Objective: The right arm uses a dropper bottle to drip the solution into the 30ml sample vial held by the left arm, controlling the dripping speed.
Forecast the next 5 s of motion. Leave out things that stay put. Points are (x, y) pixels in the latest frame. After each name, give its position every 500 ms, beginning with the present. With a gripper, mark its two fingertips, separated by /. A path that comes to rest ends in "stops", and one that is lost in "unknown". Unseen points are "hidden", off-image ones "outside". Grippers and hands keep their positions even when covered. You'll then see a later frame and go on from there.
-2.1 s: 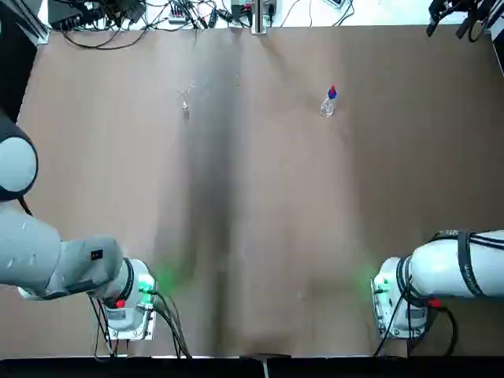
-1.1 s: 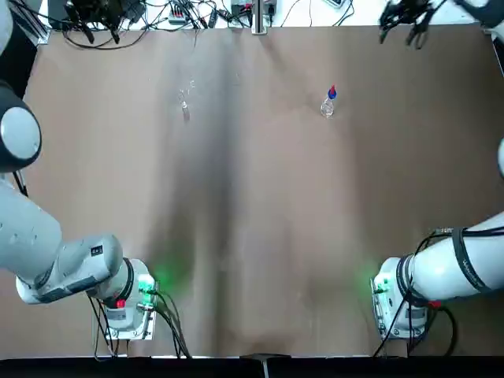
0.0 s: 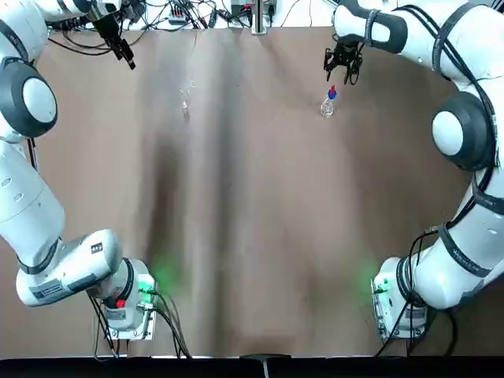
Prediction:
left gripper: (131, 65)/(133, 69) (140, 76)/(141, 73) (154, 86)/(153, 70) (169, 98)/(170, 80) (176, 103)/(180, 84) (178, 108)/(183, 88) (182, 107)/(187, 87) (183, 109)/(187, 90) (184, 109)/(187, 93) stops
right gripper: (328, 80)/(345, 83) (328, 84)/(342, 87) (329, 87)/(339, 89) stops

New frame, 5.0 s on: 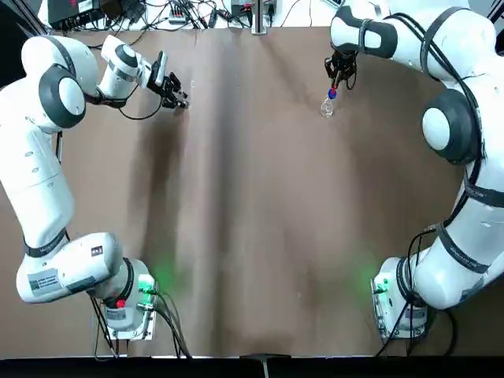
dropper with red bulb: (331, 97) (331, 96) (333, 93) (336, 88) (339, 82) (337, 77) (329, 74) (321, 71) (310, 69) (297, 67) (283, 65)
clear glass sample vial: (184, 100) (184, 100) (184, 99) (187, 95) (203, 87) (218, 82) (232, 82) (246, 82) (255, 83) (259, 85) (262, 87)
left gripper: (185, 106)/(187, 97) (185, 106)/(187, 98) (185, 105)/(188, 97) (189, 102)/(191, 93) (204, 96)/(206, 86) (218, 91)/(221, 82) (233, 91)/(235, 82) (247, 91)/(249, 83) (256, 92)/(257, 84) (259, 94)/(261, 86) (263, 96)/(265, 89)
right gripper: (332, 88)/(335, 89) (333, 88)/(337, 88) (335, 83)/(339, 84) (338, 77)/(342, 77) (340, 70)/(345, 71) (339, 65)/(344, 66) (332, 62)/(337, 63) (325, 58)/(329, 60) (314, 56)/(319, 58) (301, 54)/(306, 57) (288, 53)/(293, 55)

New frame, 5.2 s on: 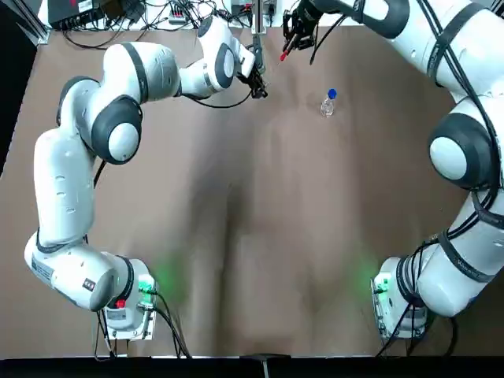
dropper with red bulb: (278, 65) (274, 69) (271, 71) (269, 73) (268, 74) (268, 74) (268, 74) (270, 74) (272, 73) (278, 66) (303, 57)
clear glass sample vial: (264, 87) (264, 87) (264, 87) (264, 87) (264, 87) (264, 87) (264, 87) (264, 87) (264, 88) (262, 91) (250, 83)
left gripper: (265, 97)/(267, 90) (265, 97)/(267, 90) (265, 97)/(267, 90) (265, 97)/(267, 90) (265, 97)/(267, 90) (265, 97)/(267, 90) (265, 97)/(267, 90) (265, 97)/(267, 90) (265, 98)/(267, 91) (263, 100)/(265, 93) (252, 92)/(254, 83)
right gripper: (283, 52)/(287, 54) (279, 56)/(283, 58) (276, 59)/(280, 61) (274, 61)/(279, 63) (273, 62)/(277, 65) (273, 63)/(277, 65) (274, 63)/(277, 65) (275, 63)/(278, 65) (277, 62)/(280, 64) (282, 54)/(285, 56) (308, 45)/(312, 46)

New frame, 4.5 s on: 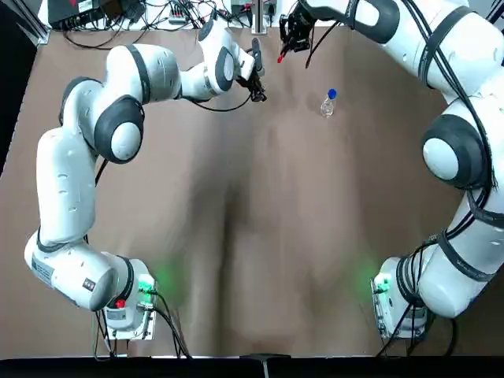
dropper with red bulb: (276, 67) (301, 58) (324, 62) (335, 68) (337, 75) (337, 79) (336, 81) (335, 83) (334, 84) (333, 86) (332, 92)
clear glass sample vial: (263, 91) (251, 83) (227, 80) (205, 83) (186, 89) (177, 97) (176, 102) stops
left gripper: (264, 101)/(266, 94) (253, 93)/(254, 84) (228, 89)/(230, 80) (206, 91)/(208, 81) (187, 96)/(189, 87) (180, 102)/(182, 94) (178, 105)/(181, 93) (176, 107)/(180, 88) (167, 93)/(170, 74) (154, 73)/(156, 62) (148, 53)/(149, 47)
right gripper: (280, 55)/(283, 57) (306, 46)/(310, 47) (328, 49)/(331, 50) (338, 55)/(341, 56) (340, 62)/(343, 63) (340, 66)/(344, 68) (338, 69)/(342, 70) (337, 71)/(341, 72) (337, 73)/(341, 73) (336, 74)/(340, 76) (334, 76)/(340, 78)

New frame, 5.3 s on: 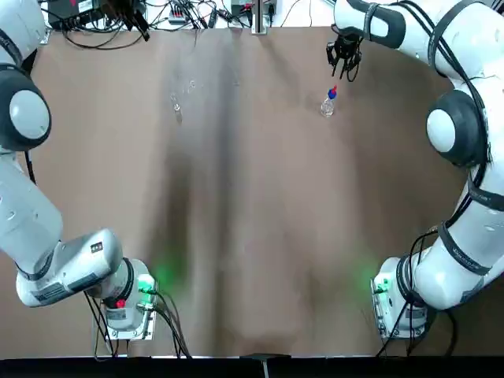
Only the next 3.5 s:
left gripper: (146, 41)/(148, 34) (120, 27)/(133, 22) (101, 25)/(124, 22) (87, 23)/(117, 23) (82, 24)/(113, 24) (76, 24)/(108, 24) stops
right gripper: (332, 76)/(340, 80) (333, 71)/(346, 74) (356, 49)/(375, 51) (372, 33)/(397, 33) (384, 25)/(413, 25) (398, 27)/(427, 29) (401, 30)/(431, 33) (403, 32)/(433, 35)

